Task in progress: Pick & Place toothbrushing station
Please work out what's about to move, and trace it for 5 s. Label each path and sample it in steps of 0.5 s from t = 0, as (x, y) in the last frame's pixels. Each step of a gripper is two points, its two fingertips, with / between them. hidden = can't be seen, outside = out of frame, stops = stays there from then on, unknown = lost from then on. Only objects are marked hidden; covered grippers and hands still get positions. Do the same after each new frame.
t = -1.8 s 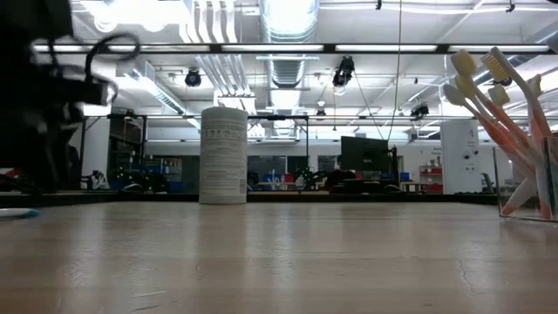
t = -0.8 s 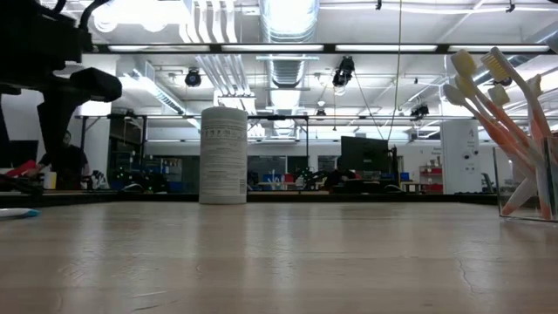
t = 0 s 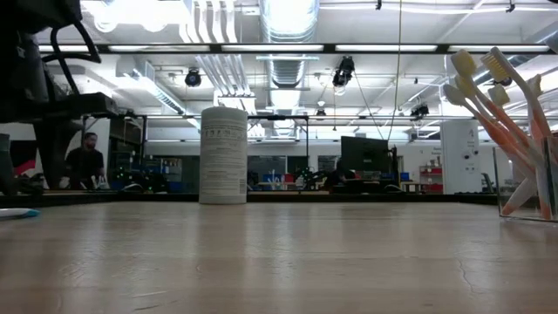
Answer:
blue and white toothbrush: (7, 214) (7, 214) (7, 214) (7, 214) (10, 214) (13, 214) (16, 215) (20, 215) stops
robot's left gripper: (8, 192)/(51, 186) outside/(37, 198) outside/(35, 216) outside/(39, 212) (2, 218)/(41, 211) (22, 215)/(39, 211) (49, 210)/(49, 210) (51, 210)/(56, 208) (43, 210)/(75, 200) (38, 217)/(76, 204) outside/(40, 207)

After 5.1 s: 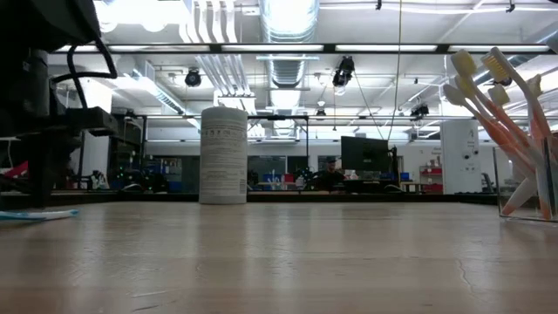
blue and white toothbrush: (21, 215) (21, 215) (21, 215) (22, 215) (28, 216) (42, 216) (62, 215) (75, 215) (75, 215) (75, 215) (84, 214)
robot's left gripper: outside/(36, 206) (25, 206)/(67, 202) (28, 219)/(69, 218) (37, 219)/(58, 219) (50, 218)/(55, 218) (53, 217)/(54, 217) (114, 202)/(115, 201) (116, 192)/(117, 192) (110, 182)/(110, 182) (64, 185)/(64, 185) (38, 222)/(37, 222)

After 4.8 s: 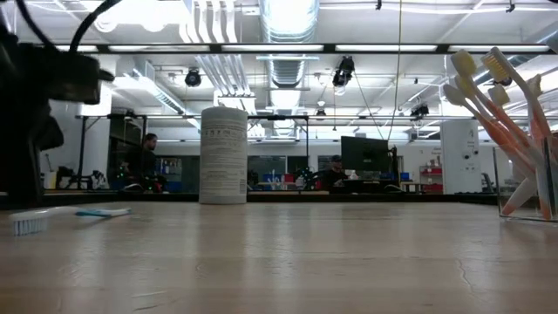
blue and white toothbrush: (75, 215) (97, 214) (119, 214) (156, 212) (199, 210) (216, 209) stops
robot's left gripper: (28, 204)/(28, 204) (45, 222)/(45, 222) (97, 220)/(97, 220) (166, 217)/(166, 217) (231, 215)/(231, 215) (275, 207)/(275, 207) (251, 166)/(251, 166) (242, 27)/(242, 27) (177, 38)/(177, 38) (139, 56)/(139, 56) (133, 60)/(132, 59)

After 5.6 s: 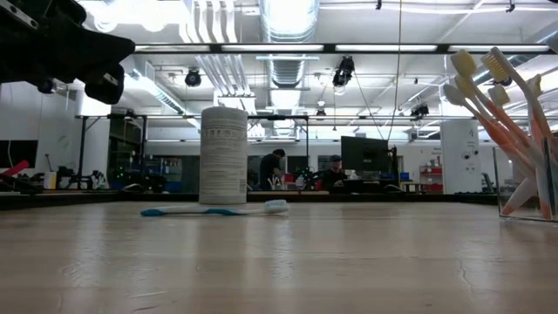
robot's right gripper: outside outside outside outside outside outside (289, 33)/(291, 43) (280, 91)/(283, 96) (274, 145)/(279, 151) (275, 156)/(279, 164) (270, 163)/(272, 168)

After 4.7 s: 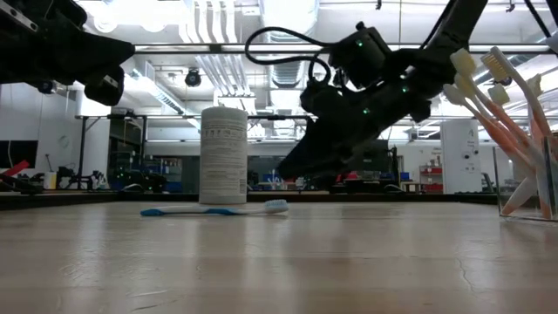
blue and white toothbrush: (214, 209) (214, 209) (214, 209) (213, 209) (214, 208) (225, 197) (244, 176) (283, 127) (323, 78) (346, 49) hidden
robot's right gripper: (279, 166)/(283, 173) (273, 174)/(273, 178) (277, 201)/(271, 203) (275, 207)/(270, 207) (274, 209)/(273, 209) (276, 199)/(275, 199) (291, 156)/(290, 157) (331, 94)/(331, 95) (372, 37)/(371, 39) (394, 5)/(394, 7) outside

